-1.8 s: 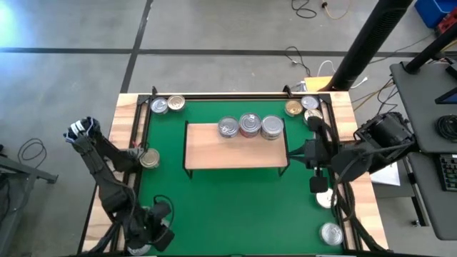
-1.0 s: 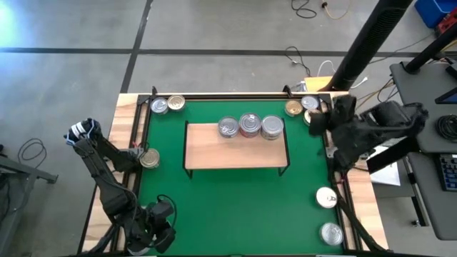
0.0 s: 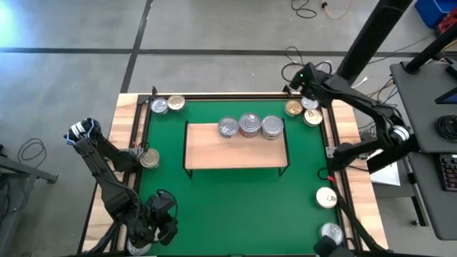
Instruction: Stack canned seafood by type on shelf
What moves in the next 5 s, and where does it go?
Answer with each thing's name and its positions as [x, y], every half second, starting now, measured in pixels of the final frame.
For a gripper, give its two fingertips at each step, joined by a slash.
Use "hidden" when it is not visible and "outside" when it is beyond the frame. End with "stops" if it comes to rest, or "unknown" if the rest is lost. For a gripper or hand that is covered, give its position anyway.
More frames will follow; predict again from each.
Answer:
flat silver can: [309, 103] hidden hidden hidden [310, 134] [310, 135] [307, 140] [303, 152] [300, 171] [294, 188] [267, 205]
can with ridged brass lid: [313, 118] [313, 123] [314, 128] [315, 139] [317, 150] [318, 150] [318, 153] [319, 158] [320, 162] stops
robot's left gripper: [177, 223]/[177, 223] [177, 225]/[177, 225] [174, 234]/[174, 234] [172, 242]/[172, 242] [172, 226]/[172, 226] [170, 215]/[170, 215] [170, 214]/[170, 214] [170, 214]/[170, 214] [169, 207]/[169, 207] [184, 199]/[184, 199] [204, 210]/[204, 210]
robot's right gripper: [305, 91]/[305, 91] [303, 99]/[303, 99] [307, 106]/[307, 106] [315, 128]/[315, 129] [310, 138]/[310, 138] [311, 133]/[311, 133] [313, 137]/[313, 137] [307, 154]/[307, 154] [308, 172]/[308, 172] [304, 189]/[304, 189] [269, 213]/[270, 213]

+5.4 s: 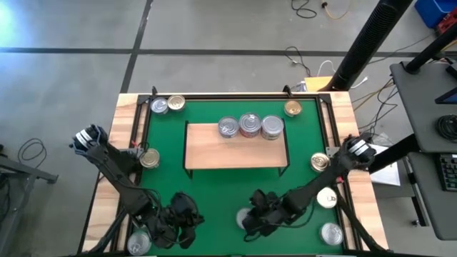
flat silver can: [246, 218] [241, 219] [238, 219] [236, 219] [236, 219] [235, 219] [234, 219] [237, 223] [237, 225] [237, 225] [234, 221]
robot's left gripper: [203, 220]/[204, 222] [208, 227]/[211, 236] [209, 229]/[215, 241] [212, 226]/[218, 243] [220, 207]/[225, 227] [226, 208]/[227, 228] [233, 210]/[233, 231] [239, 211]/[241, 232] [243, 212]/[246, 232] [243, 212]/[246, 232] [239, 212]/[242, 231]
robot's right gripper: [248, 215]/[248, 215] [264, 217]/[264, 217] [243, 234]/[243, 234] [257, 225]/[257, 223] [255, 224]/[255, 208] [246, 220]/[246, 205] [241, 215]/[242, 200] [244, 215]/[246, 199] [248, 216]/[248, 200] stops

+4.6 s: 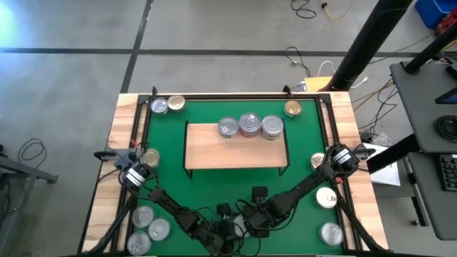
flat silver can: [237, 225] [234, 221] [229, 210] [221, 173] [221, 132] [223, 129] [225, 126] stops
robot's left gripper: [243, 212]/[246, 231] [237, 211]/[240, 230] [227, 205]/[229, 227] [221, 160]/[222, 182] [222, 124]/[218, 144] [226, 116]/[220, 134] [228, 115]/[221, 132] [230, 116]/[224, 133] [230, 116]/[225, 133] [227, 116]/[223, 133] [215, 120]/[211, 137]
robot's right gripper: [248, 217]/[249, 200] [248, 213]/[248, 197] [243, 207]/[245, 189] [236, 176]/[238, 158] [230, 139]/[235, 125] [224, 130]/[229, 119] [219, 121]/[226, 112] [223, 119]/[230, 110] [225, 124]/[232, 115] stops

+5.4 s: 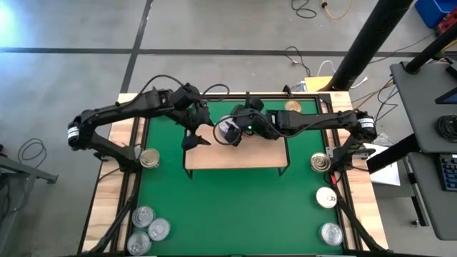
flat gold can: [293, 109] hidden hidden [293, 109] [292, 109] [293, 111] [297, 120] [300, 136] [301, 147] [305, 157] [304, 169]
can with ridged brass lid: [320, 162] [320, 162] [320, 162] [320, 162] [320, 162] [320, 162] [320, 162] [320, 162] [320, 163] [321, 168] [323, 175]
robot's left gripper: [214, 127]/[210, 144] [209, 125]/[206, 142] [206, 111]/[206, 129] [204, 115]/[204, 132] [203, 115]/[203, 133] [189, 108]/[191, 126] [186, 111]/[188, 129] [180, 116]/[180, 134] [169, 117]/[168, 136] [167, 116]/[166, 135] [172, 120]/[169, 139]
robot's right gripper: [226, 122]/[234, 110] [243, 107]/[254, 95] [275, 86]/[287, 85] [289, 85]/[296, 93] [292, 95]/[294, 100] [291, 102]/[292, 103] [297, 118]/[297, 118] [301, 136]/[301, 137] [303, 147]/[304, 148] [306, 157]/[307, 157] [305, 167]/[306, 167]

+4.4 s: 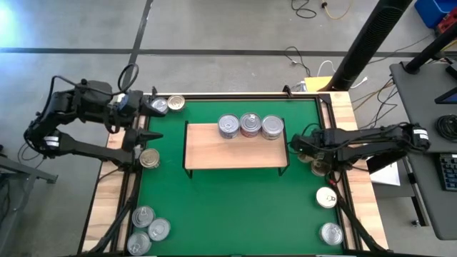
flat gold can: [306, 154] [305, 166] [303, 178] hidden hidden hidden [252, 223] stops
can with ridged brass lid: [321, 166] [322, 174] [324, 181] stops
robot's left gripper: [166, 116]/[165, 135] [172, 119]/[170, 138] [167, 122]/[161, 142] [179, 128]/[171, 148] [188, 171]/[176, 192] [191, 190]/[183, 210] [193, 211]/[190, 230] [208, 218]/[205, 239] [219, 215]/[211, 234] [223, 218]/[213, 235] [225, 211]/[216, 226]
robot's right gripper: [306, 155]/[307, 155] [305, 164]/[306, 165] [304, 179]/[304, 179] [289, 201]/[290, 200] [250, 227]/[251, 226] [254, 233]/[260, 222] [271, 249]/[281, 231] [272, 251]/[279, 232] [265, 249]/[272, 231] [264, 246]/[272, 228] [263, 238]/[271, 221]

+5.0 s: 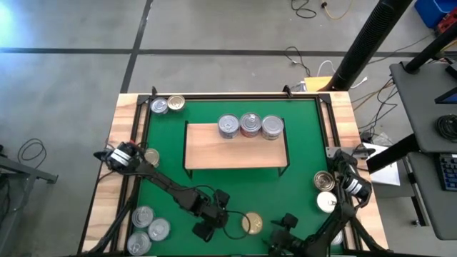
flat gold can: [252, 223] [249, 221] [247, 220] [241, 218] [241, 218] [239, 219] [238, 219] [238, 217] [243, 211] [241, 187] [238, 163]
robot's left gripper: [225, 211]/[216, 226] [237, 210]/[229, 227] [238, 217]/[230, 234] [227, 213]/[220, 230] [227, 217]/[223, 235] [229, 220]/[225, 238] [229, 222]/[226, 241] [218, 215]/[214, 234] [214, 180]/[212, 202] [223, 154]/[229, 173] [227, 153]/[232, 170]
robot's right gripper: [263, 238]/[271, 221] [249, 232]/[257, 215] [245, 227]/[253, 210] [244, 226]/[251, 208] [244, 226]/[251, 209] [237, 228]/[244, 209] [234, 225]/[240, 207] [234, 232]/[238, 214] [246, 222]/[248, 202] [247, 173]/[253, 154] [239, 170]/[243, 152]

